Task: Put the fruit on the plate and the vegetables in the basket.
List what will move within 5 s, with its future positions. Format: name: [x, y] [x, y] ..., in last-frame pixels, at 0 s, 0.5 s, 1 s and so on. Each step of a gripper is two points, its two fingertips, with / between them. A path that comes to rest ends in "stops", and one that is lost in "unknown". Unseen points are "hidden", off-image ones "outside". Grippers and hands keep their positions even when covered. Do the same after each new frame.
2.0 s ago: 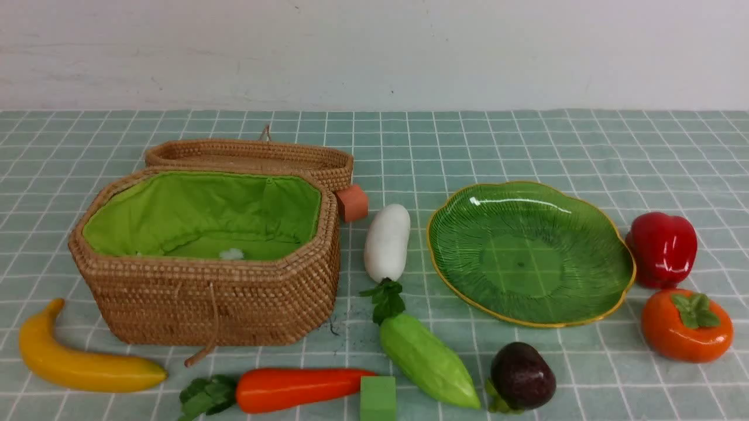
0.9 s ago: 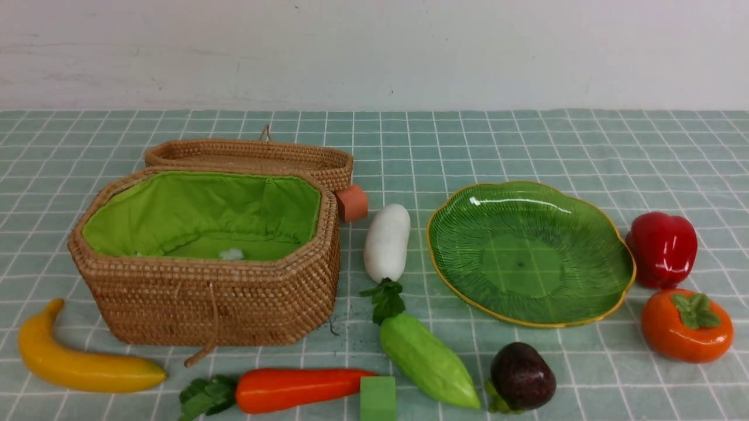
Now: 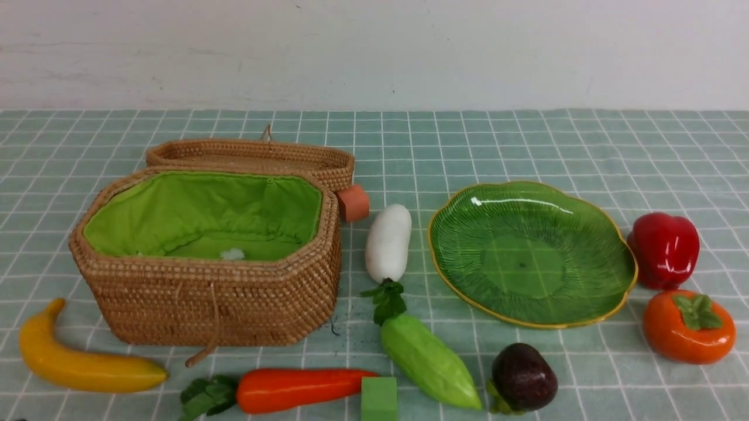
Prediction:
yellow banana: [80, 360] [80, 360] [80, 360] [80, 360] [75, 368] [41, 373] [221, 306] [414, 239] [496, 227] [507, 229] [509, 235]
robot's left gripper: outside [82, 412]/[83, 412] outside outside/[37, 339] [11, 379]/[54, 350] outside/[12, 345] [175, 263]/[209, 274] [435, 182]/[461, 200] [505, 176]/[527, 192] [507, 180]/[529, 197] [489, 179]/[526, 202]

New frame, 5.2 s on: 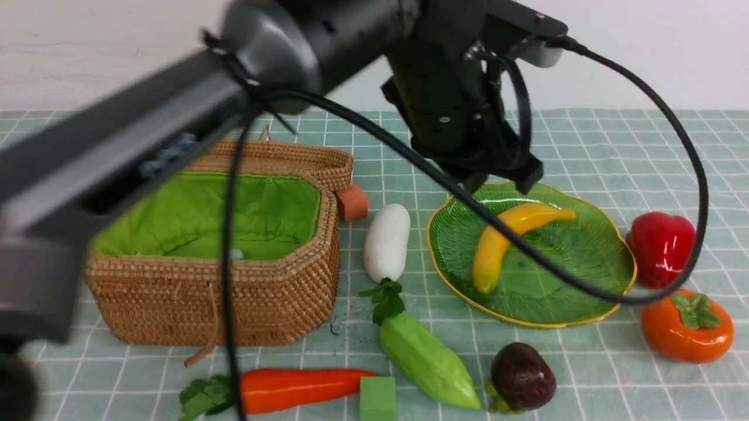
orange carrot: [279, 389] [279, 389] [279, 394] [279, 402] [237, 334] [185, 248] [143, 179] hidden hidden hidden hidden
robot's left gripper: [465, 175]/[477, 183] [261, 398]/[262, 401] [287, 371]/outside [294, 380]/[300, 420] [280, 381]/[286, 419] [151, 164]/[168, 203] [175, 149]/[188, 195] [262, 217]/[286, 236] [387, 374]/[423, 392] [408, 358]/[473, 364] [402, 362]/[460, 363]

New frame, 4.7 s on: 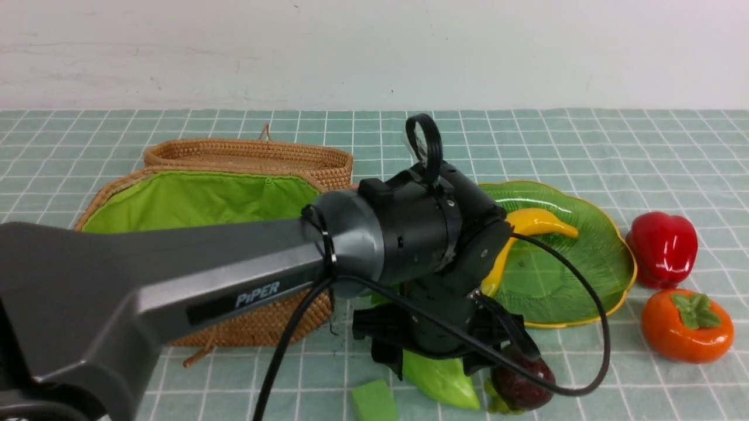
green gourd: [428, 360] [428, 368] [434, 343] [283, 215] [232, 186] [248, 223] [254, 237] hidden hidden hidden hidden
robot's left gripper: [405, 364]/[465, 366] [404, 368]/[456, 370] [415, 336]/[463, 340] [221, 155]/[256, 194] [170, 171]/[184, 212] [185, 182]/[217, 217] [421, 249]/[425, 252] [374, 238]/[415, 250] [367, 244]/[406, 257] [367, 244]/[408, 258] [373, 248]/[419, 261]

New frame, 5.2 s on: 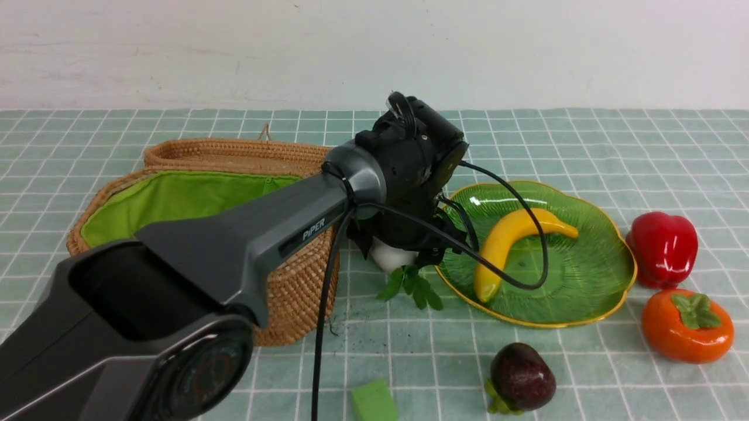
green gourd: hidden hidden hidden [249, 237] [249, 237] [249, 240] [261, 243] [274, 245] stops
white radish: [396, 249] [394, 238] [395, 216] [361, 178] [254, 186] [190, 208] [190, 220] [190, 228] stops
dark purple mangosteen: [521, 378] [521, 378] [521, 378] [521, 378] [521, 378] [521, 378] [521, 378] [521, 378] [521, 378] [519, 380] [525, 327]
robot's left gripper: [371, 247]/[417, 261] [371, 258]/[408, 270] [367, 229]/[401, 240] [417, 110]/[458, 133] [116, 159]/[134, 204] [135, 198]/[147, 237] [142, 172]/[177, 194] [119, 268]/[119, 268] outside [95, 417]/[95, 417] [91, 408]/[91, 408]
robot's right gripper: outside outside outside outside outside outside outside [686, 348]/[706, 332] [553, 374]/[585, 359] [490, 405]/[546, 379] [483, 385]/[532, 370]

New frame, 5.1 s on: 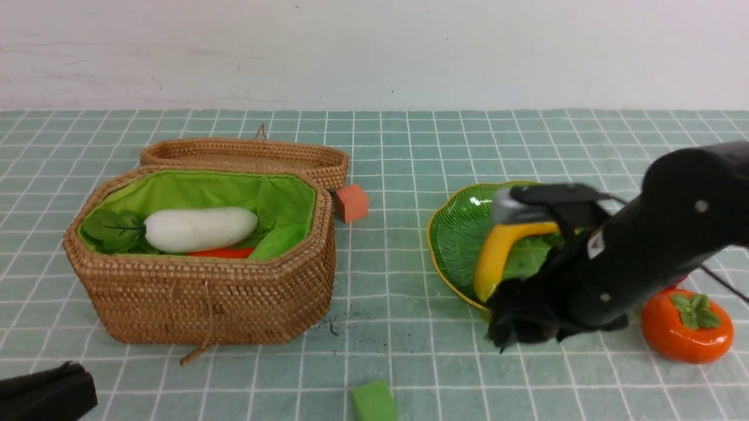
dark purple mangosteen: [527, 313] [559, 256] [556, 251] [550, 242] stops
orange persimmon: [687, 326] [687, 326] [687, 326] [684, 325] [675, 323] [669, 322] [642, 286] [556, 273] [570, 279] stops
robot's left gripper: [87, 387]/[87, 387] [87, 382]/[87, 382] [98, 406]/[98, 406] [97, 405]/[97, 406] [97, 405]/[97, 406] [96, 406]/[97, 406] [120, 373]/[120, 373] [135, 364]/[136, 365] [133, 349]/[134, 350] stops
robot's right gripper: [494, 344]/[545, 335] [529, 283]/[584, 279] [667, 286]/[718, 291] [692, 294]/[743, 326] [666, 306]/[714, 337] [656, 308]/[694, 332] [596, 244]/[638, 256] [535, 239]/[588, 248] [662, 228]/[722, 235] [637, 253]/[695, 266] [642, 259]/[698, 272]

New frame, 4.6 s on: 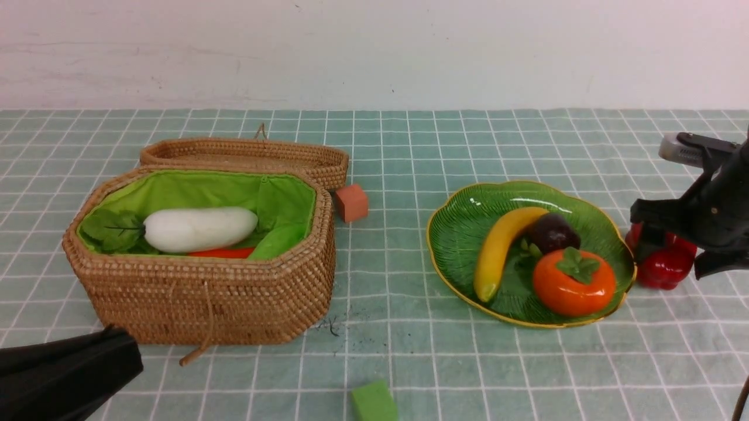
red bell pepper: [662, 249] [662, 247] [661, 244] [661, 242] [662, 239] [662, 236] [673, 201] [446, 140] [246, 151] [214, 219] [213, 247]
robot's left gripper: [133, 349]/[134, 351] [133, 349]/[134, 350] [133, 348]/[134, 350] [133, 348]/[134, 350] [133, 348]/[134, 349] [133, 348]/[134, 349] [132, 347]/[134, 349] [32, 317]/[32, 317] [24, 321]/[24, 321] [30, 301]/[30, 301] outside
robot's right gripper: [635, 256]/[692, 268] [642, 257]/[697, 270] [634, 264]/[685, 275] [632, 255]/[683, 266] [632, 251]/[681, 262] [635, 251]/[679, 261] [651, 235]/[698, 243] [454, 172]/[491, 156] [211, 201]/[246, 173] [255, 200]/[294, 158] [560, 134]/[560, 134]

